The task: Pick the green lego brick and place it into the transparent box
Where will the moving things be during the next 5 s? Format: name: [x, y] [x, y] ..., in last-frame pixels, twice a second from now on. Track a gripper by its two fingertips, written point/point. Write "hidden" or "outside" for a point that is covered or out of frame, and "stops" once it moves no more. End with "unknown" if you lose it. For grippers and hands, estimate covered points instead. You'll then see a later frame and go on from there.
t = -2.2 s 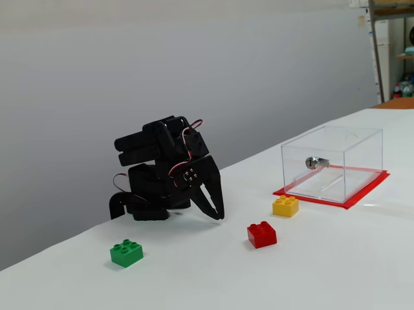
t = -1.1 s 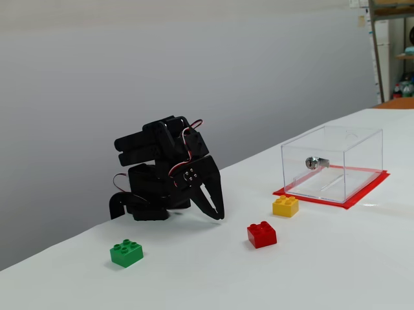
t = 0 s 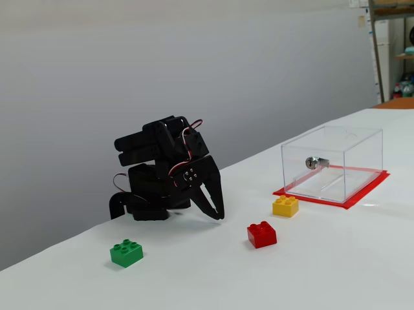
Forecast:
green lego brick: [127, 253] [127, 253] [127, 253] [127, 253] [127, 253] [127, 253] [127, 253] [127, 253] [126, 253] [125, 253] [125, 244]
gripper: [221, 217]/[221, 217] [221, 217]/[221, 217] [214, 205]/[214, 205] [186, 206]/[186, 206] [158, 219]/[158, 219] [140, 221]/[140, 221] [131, 235]/[114, 234] [129, 239]/[97, 235] [133, 255]/[101, 249] [131, 261]/[110, 256] [128, 258]/[115, 256]

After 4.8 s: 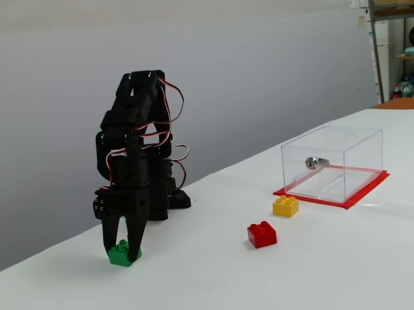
green lego brick: [124, 253] [127, 231] [157, 189] [203, 144] [247, 112] [264, 101] [280, 97] [299, 108] [314, 113] [325, 117] [330, 150]
gripper: [130, 261]/[116, 258] [130, 239]/[115, 239] [167, 194]/[147, 200] [220, 142]/[202, 151] [270, 105]/[260, 114] [282, 95]/[279, 103] [285, 96]/[286, 103] [299, 105]/[302, 111] [312, 109]/[317, 114] [322, 115]/[328, 120] [320, 114]/[331, 122]

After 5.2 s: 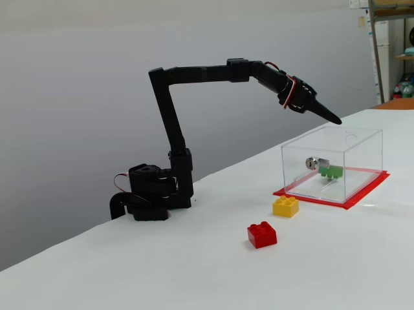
green lego brick: [331, 172] [342, 168] stops
gripper: [320, 114]/[332, 123] [320, 114]/[332, 123] [320, 114]/[320, 114] [322, 108]/[322, 108] [315, 106]/[315, 106] [301, 115]/[301, 115] [282, 129]/[282, 129] [262, 141]/[262, 141] [252, 159]/[252, 159] [258, 183]/[258, 183] [248, 204]/[248, 204]

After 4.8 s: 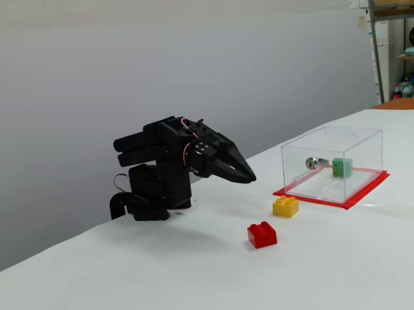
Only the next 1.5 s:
gripper: [254, 193]/[254, 193] [241, 211]/[241, 211] [227, 215]/[227, 215] [227, 215]/[227, 215]

